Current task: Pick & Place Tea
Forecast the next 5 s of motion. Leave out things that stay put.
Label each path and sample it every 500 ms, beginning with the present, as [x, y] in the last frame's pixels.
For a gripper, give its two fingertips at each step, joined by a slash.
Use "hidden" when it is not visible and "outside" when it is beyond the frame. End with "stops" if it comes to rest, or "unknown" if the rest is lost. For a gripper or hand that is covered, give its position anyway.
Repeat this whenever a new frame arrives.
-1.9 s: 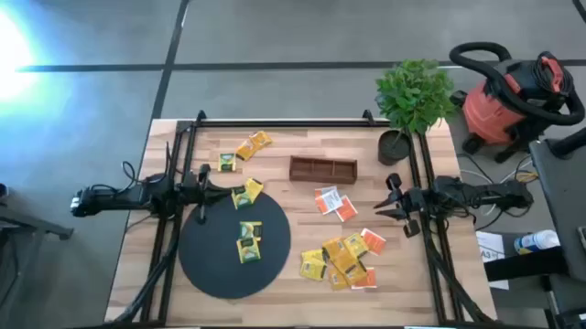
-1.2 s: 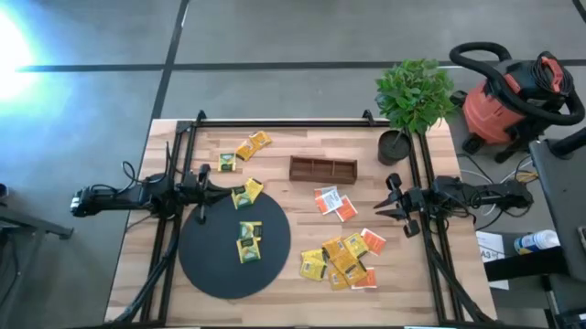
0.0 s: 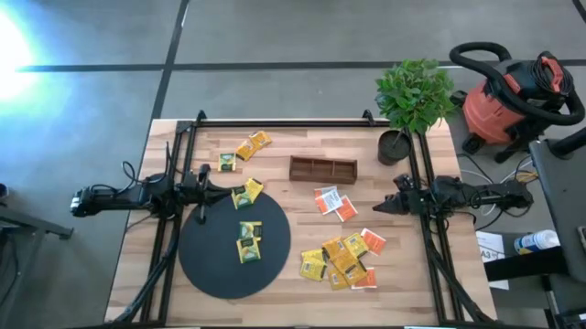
robot's left gripper: [234, 194]/[234, 194] [234, 194]/[234, 194] [234, 194]/[234, 195] [234, 194]/[234, 194] [234, 194]/[234, 194] [234, 194]/[234, 195] [234, 194]/[234, 194] [233, 186]/[233, 186] [227, 175]/[227, 175] [225, 163]/[225, 163] [260, 177]/[263, 179]
robot's right gripper: [374, 209]/[373, 209] [367, 205]/[366, 207] [357, 199]/[361, 202] [349, 203]/[356, 202] [335, 199]/[342, 196] [331, 201]/[337, 197] [330, 201]/[332, 199] stops

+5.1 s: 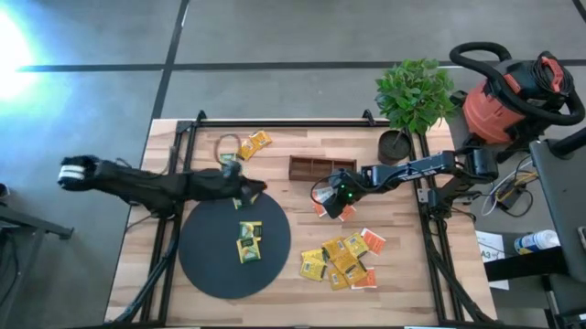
robot's left gripper: [267, 184]/[269, 186] [299, 199]/[299, 199] [313, 209]/[313, 209] [316, 205]/[316, 205] [318, 207]/[318, 207] [317, 207]/[317, 207] [317, 207]/[317, 207] [317, 208]/[317, 208] [315, 205]/[315, 205] [321, 205]/[321, 205] [319, 207]/[319, 207]
robot's right gripper: [329, 205]/[332, 203] [333, 205]/[336, 203] [334, 205]/[337, 203] [336, 206]/[339, 204] [338, 202]/[342, 201] [336, 202]/[339, 201] [333, 206]/[336, 204] [331, 205]/[333, 204] [341, 201]/[341, 201] [342, 208]/[342, 208] [338, 212]/[338, 212]

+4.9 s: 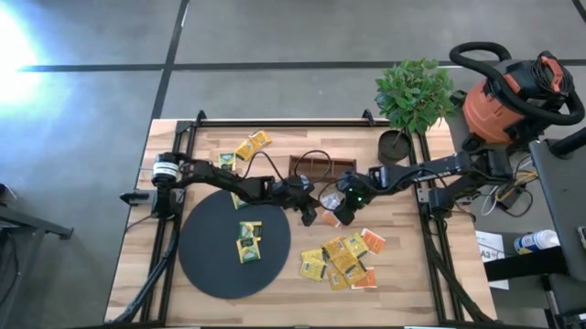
orange and white tea bag: [332, 209] [327, 214] [330, 207] [350, 169] [345, 164] stops
orange and white tea bag: [331, 205] [325, 210] [325, 212] [317, 222] stops
robot's left gripper: [321, 205]/[321, 205] [319, 209]/[319, 209] [317, 211]/[317, 211] [316, 213]/[316, 213] [297, 194]/[297, 194] [280, 181]/[280, 181] [278, 180]/[278, 180] [278, 180]/[278, 180] [281, 183]/[281, 183] [304, 216]/[304, 216] [309, 228]/[309, 228]
robot's right gripper: [339, 211]/[339, 211] [331, 213]/[331, 213] [344, 206]/[344, 206] [352, 156]/[352, 156] [344, 158]/[344, 158] [344, 162]/[344, 162] [345, 158]/[345, 158] [344, 155]/[345, 150] [338, 169]/[340, 163] [330, 212]/[334, 209] [328, 223]/[333, 221]

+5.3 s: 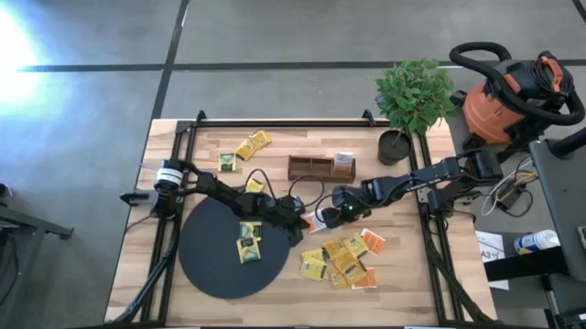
orange and white tea bag: [315, 221] [318, 221] [322, 215] [330, 194] [345, 158] [345, 156] [345, 159] stops
robot's left gripper: [309, 226]/[309, 226] [313, 226]/[313, 226] [312, 226]/[312, 226] [309, 212]/[309, 212] [300, 195]/[300, 195] [296, 196]/[296, 196] [296, 194]/[296, 194] [296, 193]/[296, 193] [306, 198]/[306, 198] [329, 219]/[329, 219] [333, 223]/[333, 223]
robot's right gripper: [329, 224]/[335, 222] [324, 223]/[330, 220] [326, 220]/[328, 219] [340, 190]/[340, 190] [349, 157]/[349, 157] [347, 165]/[347, 165] [347, 160]/[347, 160] [347, 155]/[348, 150] [347, 177]/[348, 173] [350, 203]/[354, 201] [355, 205]/[359, 204]

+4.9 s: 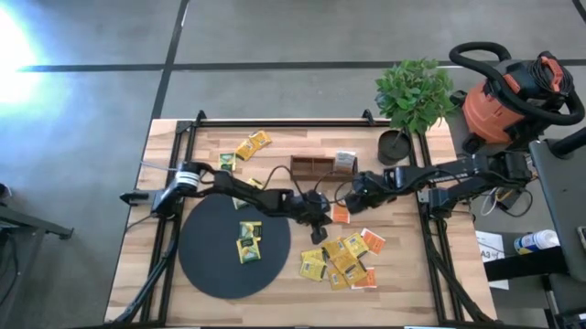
orange and white tea bag: [341, 211] [340, 212] [340, 211] [339, 211] [339, 206] [342, 194] hidden hidden [327, 211] [320, 220] [319, 221]
robot's left gripper: [332, 223]/[332, 223] [334, 223]/[334, 223] [333, 222]/[333, 222] [332, 221]/[332, 221] [328, 213]/[328, 213] [319, 191]/[319, 191] [312, 198]/[312, 198] [299, 194]/[299, 194] [294, 199]/[294, 199] [294, 205]/[294, 205] [304, 222]/[304, 222]
robot's right gripper: [356, 206]/[360, 205] [350, 206]/[354, 205] [344, 204]/[347, 203] [344, 202]/[344, 202] [347, 195]/[347, 195] [347, 188]/[347, 188] [334, 183]/[334, 183] [335, 199]/[335, 199] [328, 217]/[328, 217] [320, 231]/[322, 223] [332, 225]/[337, 220]

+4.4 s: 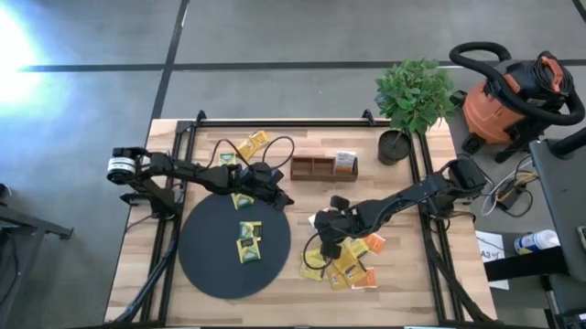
robot's left gripper: [294, 203]/[294, 203] [301, 219]/[301, 219] [318, 232]/[318, 232] [313, 226]/[313, 226] [312, 222]/[312, 222] [315, 221]/[315, 221] [315, 232]/[315, 232] [316, 231]/[316, 231] [317, 230]/[317, 230] [318, 227]/[318, 227] [316, 199]/[317, 200]
robot's right gripper: [320, 232]/[322, 224] [332, 227]/[337, 221] [331, 217]/[337, 215] [329, 223]/[335, 221] [332, 232]/[335, 231] [335, 219]/[339, 216] [328, 222]/[332, 219] [328, 237]/[332, 234] [324, 233]/[328, 231] [326, 229]/[327, 229] [330, 223]/[330, 222]

